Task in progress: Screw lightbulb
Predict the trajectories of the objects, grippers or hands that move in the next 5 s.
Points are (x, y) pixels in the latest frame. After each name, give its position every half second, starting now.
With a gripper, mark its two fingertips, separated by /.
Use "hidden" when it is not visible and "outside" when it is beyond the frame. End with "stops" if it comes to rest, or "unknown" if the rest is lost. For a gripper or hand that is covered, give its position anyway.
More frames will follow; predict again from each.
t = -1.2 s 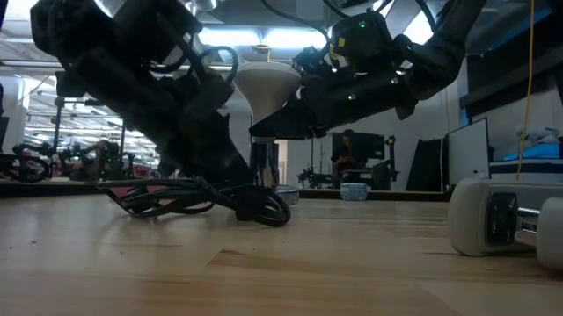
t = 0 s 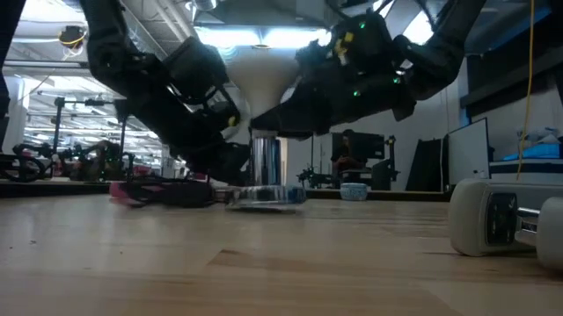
white light bulb: (263, 97) (263, 96) (263, 90) (272, 131) (281, 172) (283, 180) (278, 181) stops
robot's left gripper: (236, 179)/(244, 183) (238, 148)/(246, 151) (210, 115)/(217, 115) (201, 118)/(208, 118) (201, 118)/(208, 118) (201, 118)/(208, 118) (202, 64)/(208, 58) (136, 46)/(137, 34) (152, 71)/(152, 62) (152, 101)/(153, 95) (153, 102)/(153, 97)
robot's right gripper: (251, 125)/(251, 130) (251, 124)/(250, 129) (247, 113)/(250, 116) (280, 181)/(283, 181) (300, 204)/(303, 203) (297, 203)/(304, 203) (289, 158)/(292, 160) (373, 57)/(367, 59) (424, 32)/(417, 33) (422, 98)/(412, 91) (431, 143)/(424, 129)

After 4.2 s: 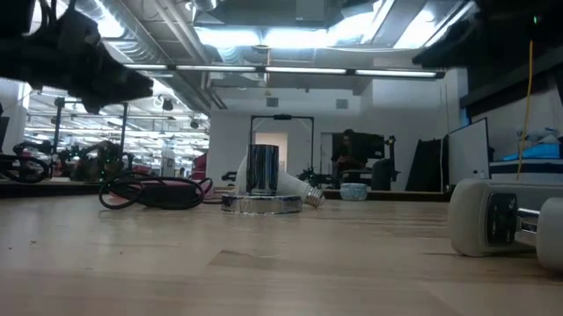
robot's left gripper: (153, 89)/(154, 82) (153, 102)/(153, 96) (153, 102)/(153, 97) (151, 85)/(151, 77) (151, 88)/(154, 81) stops
robot's right gripper: (421, 60)/(412, 58) (425, 112)/(415, 105) (434, 156)/(435, 139) (442, 165)/(433, 152) (450, 168)/(434, 156) (450, 169)/(434, 156) (435, 119)/(428, 118) (438, 86)/(433, 92) (439, 78)/(435, 86) stops

